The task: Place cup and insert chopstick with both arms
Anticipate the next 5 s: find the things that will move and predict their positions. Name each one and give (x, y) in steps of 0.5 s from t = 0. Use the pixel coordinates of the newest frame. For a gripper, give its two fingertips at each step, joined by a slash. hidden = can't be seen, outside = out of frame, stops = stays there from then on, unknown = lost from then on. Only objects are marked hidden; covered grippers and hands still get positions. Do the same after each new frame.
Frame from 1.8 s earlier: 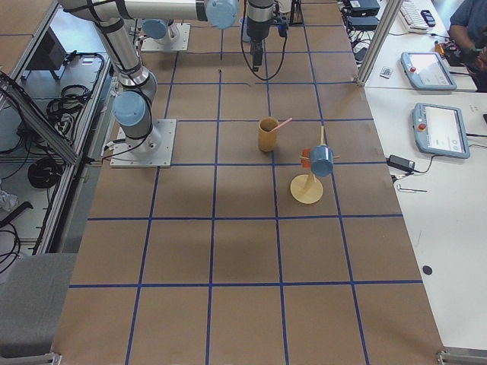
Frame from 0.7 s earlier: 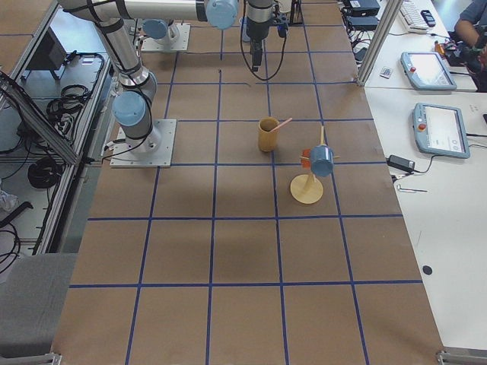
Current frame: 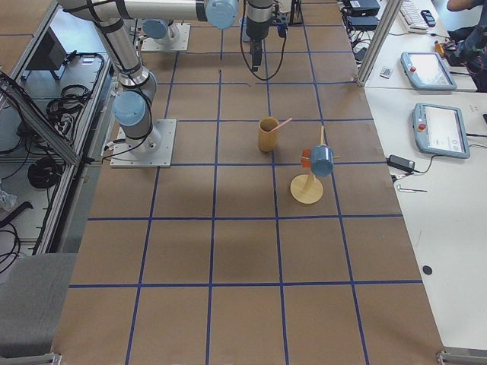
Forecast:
light blue cup: (247, 28) (247, 28) (247, 28) (247, 28) (247, 28) (247, 28) (249, 28) (252, 28) (254, 28) hidden (249, 68)
robot's left gripper: outside outside outside outside (246, 3)/(248, 11) (244, 12)/(246, 19) (243, 20)/(245, 25) (249, 21)/(249, 21) (257, 25)/(257, 25) (254, 41)/(254, 41) (249, 55)/(250, 56)
robot's right gripper: (253, 55)/(254, 71) (252, 55)/(253, 71) (256, 63)/(256, 79) (272, 89)/(268, 106) (280, 107)/(275, 122) (287, 114)/(281, 128) (288, 119)/(285, 127) (291, 120)/(289, 125) (291, 121)/(289, 125) (291, 120)/(290, 121) (291, 110)/(291, 112)

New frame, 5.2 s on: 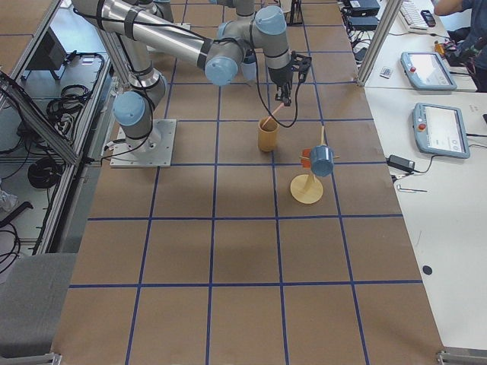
pink chopstick: (272, 114) (275, 95) (276, 77) (274, 59) (270, 46) (263, 45) (258, 46) (254, 48) (254, 56) (255, 62) (255, 62)
robot's left gripper: (247, 59)/(247, 60) (243, 64)/(244, 65) (248, 49)/(253, 55) (257, 1)/(262, 9) outside outside stops
robot's right gripper: (289, 104)/(288, 106) (293, 83)/(293, 85) (295, 55)/(294, 56) (292, 35)/(292, 36) (281, 27)/(281, 28) (273, 26)/(272, 27) (269, 29)/(268, 31) (265, 31)/(264, 33) (264, 31)/(263, 33) (267, 18)/(262, 30) (273, 21)/(269, 35)

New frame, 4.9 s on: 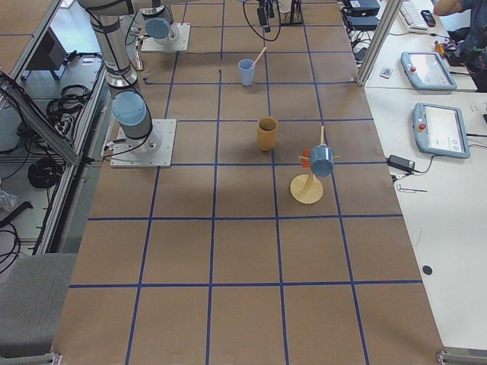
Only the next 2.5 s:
robot's right gripper: (272, 20)/(268, 33) (273, 42)/(271, 57) (263, 55)/(264, 72) (251, 53)/(250, 70) (247, 53)/(246, 69) (246, 52)/(246, 68)

